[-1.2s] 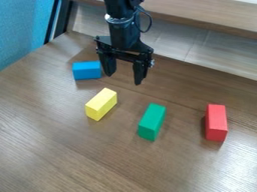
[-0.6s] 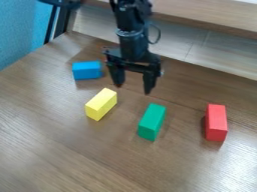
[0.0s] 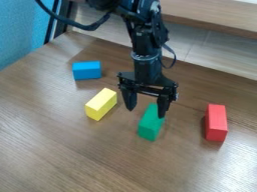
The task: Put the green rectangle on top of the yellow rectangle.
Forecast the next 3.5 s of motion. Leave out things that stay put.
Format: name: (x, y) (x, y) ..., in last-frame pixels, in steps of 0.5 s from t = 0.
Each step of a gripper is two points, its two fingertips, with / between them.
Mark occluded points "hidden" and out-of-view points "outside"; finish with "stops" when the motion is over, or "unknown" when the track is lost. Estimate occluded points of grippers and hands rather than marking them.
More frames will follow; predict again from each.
green rectangular block: (152, 122) (148, 119) (133, 105) (111, 94) (93, 90) (93, 92) (96, 93) (99, 93)
black robot gripper: (131, 111)/(161, 118) (129, 121)/(157, 130) (119, 111)/(143, 118) (100, 103)/(121, 108) (82, 101)/(103, 105) (80, 100)/(103, 104) (82, 95)/(108, 100) (84, 91)/(112, 96)

